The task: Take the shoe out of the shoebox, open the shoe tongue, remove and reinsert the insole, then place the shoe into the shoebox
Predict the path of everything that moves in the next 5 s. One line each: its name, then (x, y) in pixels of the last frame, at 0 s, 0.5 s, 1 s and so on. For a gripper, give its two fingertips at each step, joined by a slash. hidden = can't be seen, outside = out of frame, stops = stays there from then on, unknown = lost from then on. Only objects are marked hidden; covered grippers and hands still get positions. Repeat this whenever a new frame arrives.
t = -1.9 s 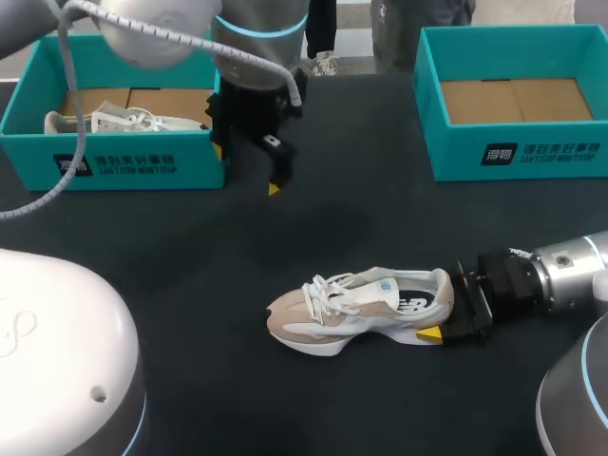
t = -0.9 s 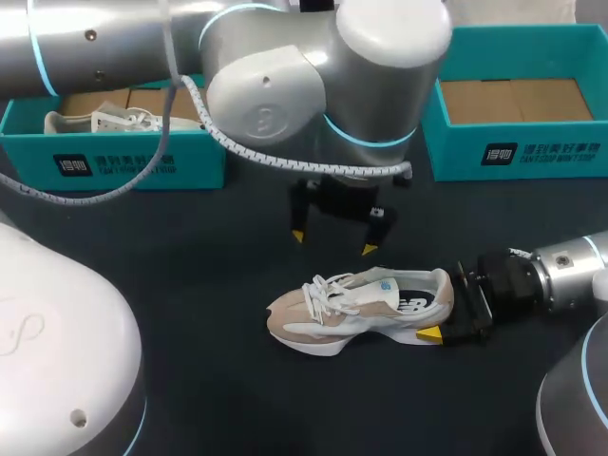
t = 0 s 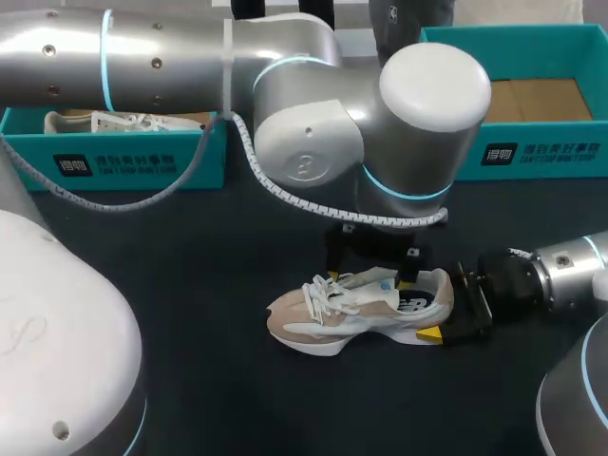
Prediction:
robot's left gripper: (339, 277)/(394, 284) (350, 280)/(404, 288) (355, 277)/(407, 288) (349, 288)/(399, 304) (341, 291)/(388, 311) (339, 286)/(382, 304) (353, 297)/(363, 300) (329, 290)/(331, 290) (306, 294)/(308, 295) (295, 306)/(298, 306) (294, 323)/(296, 323)

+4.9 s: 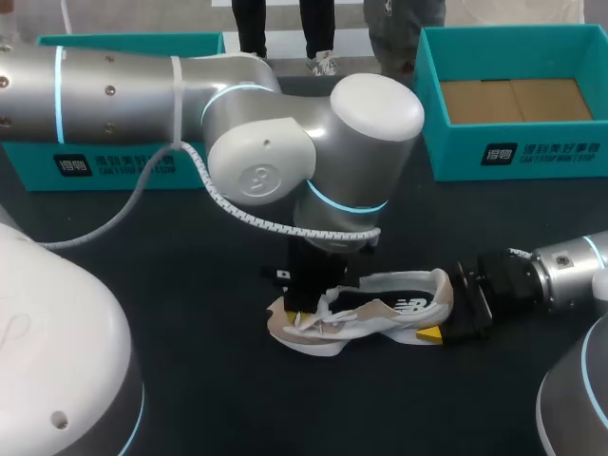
robot's left gripper: (293, 320)/(295, 320) (287, 324)/(310, 326) (287, 290)/(342, 299) (305, 264)/(363, 276) (334, 250)/(392, 263) (348, 241)/(398, 267) (349, 236)/(393, 271) (385, 249)/(396, 274) (401, 262)/(402, 263) (392, 277)/(392, 278) (394, 299)/(394, 299)

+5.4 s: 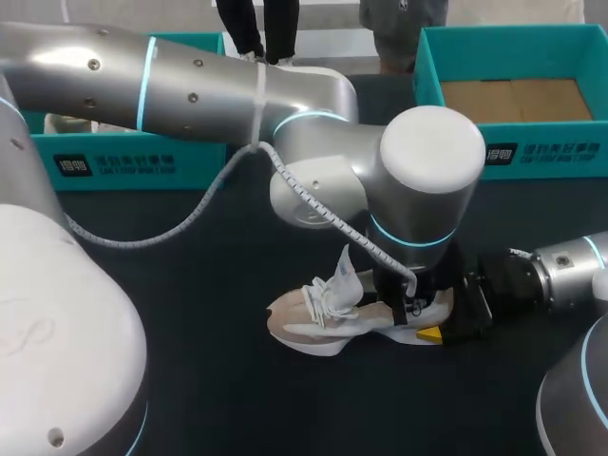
blue and black insole: (363, 311) hidden hidden hidden hidden hidden (363, 306) (361, 303) (359, 298) (373, 289) (389, 281)
robot's left gripper: (385, 306)/(385, 307) (382, 323)/(383, 324) (376, 323)/(378, 333) (370, 321)/(372, 333) (370, 328)/(371, 330) (373, 320)/(373, 321) (374, 312)/(375, 313) (367, 306)/(368, 307) (357, 304)/(358, 305) (373, 290)/(373, 291) (392, 276)/(393, 277)

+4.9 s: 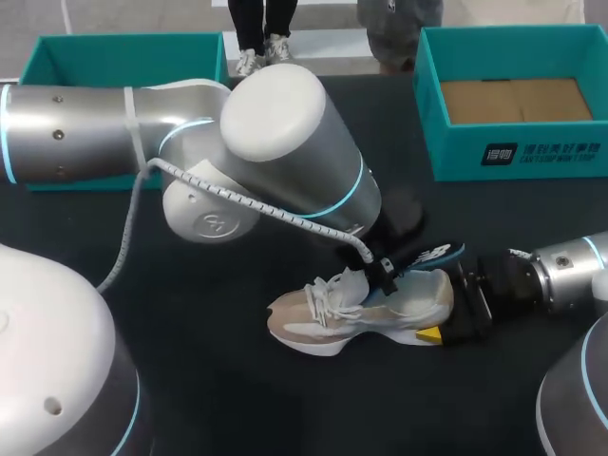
blue and black insole: (387, 281) (399, 281) (411, 280) (411, 280) (411, 279) (410, 278) (416, 272) (421, 259) (424, 241) (429, 223) (427, 209)
robot's left gripper: (389, 280)/(389, 281) (405, 271)/(406, 273) (410, 270)/(416, 280) (412, 266)/(425, 284) (415, 267)/(429, 285) (417, 269)/(430, 287) (427, 275)/(429, 278) (437, 245)/(439, 248) (422, 234)/(423, 238) (450, 209)/(452, 212) (441, 196)/(443, 198)

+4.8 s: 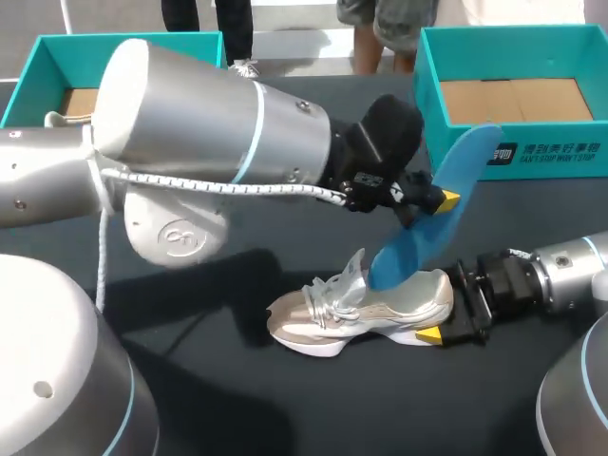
blue and black insole: (432, 211) (420, 207) (430, 199) (409, 179) (388, 162) (382, 137) (394, 123) (389, 131) (383, 139) (380, 145) (380, 145)
robot's left gripper: (451, 200)/(453, 203) (432, 199)/(433, 201) (441, 188)/(441, 190) (419, 161)/(419, 162) (396, 134)/(396, 134) (394, 108)/(394, 107) (410, 94)/(411, 93) (398, 87)/(399, 85) (395, 108)/(395, 107) (392, 115)/(392, 114) (392, 115)/(392, 114)

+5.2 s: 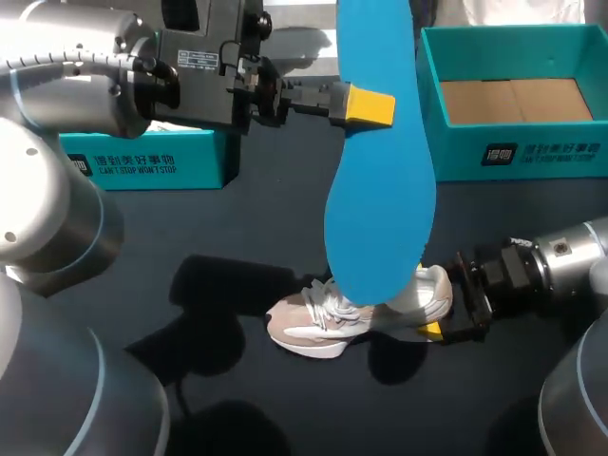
robot's right gripper: (415, 332)/(405, 288) (417, 331)/(408, 286) (414, 318)/(408, 272) (417, 309)/(401, 263) (420, 298)/(403, 251) (421, 299)/(405, 252) (422, 300)/(405, 252) (435, 306)/(417, 258) (447, 295)/(427, 247) (442, 303)/(421, 254) (437, 305)/(416, 256)

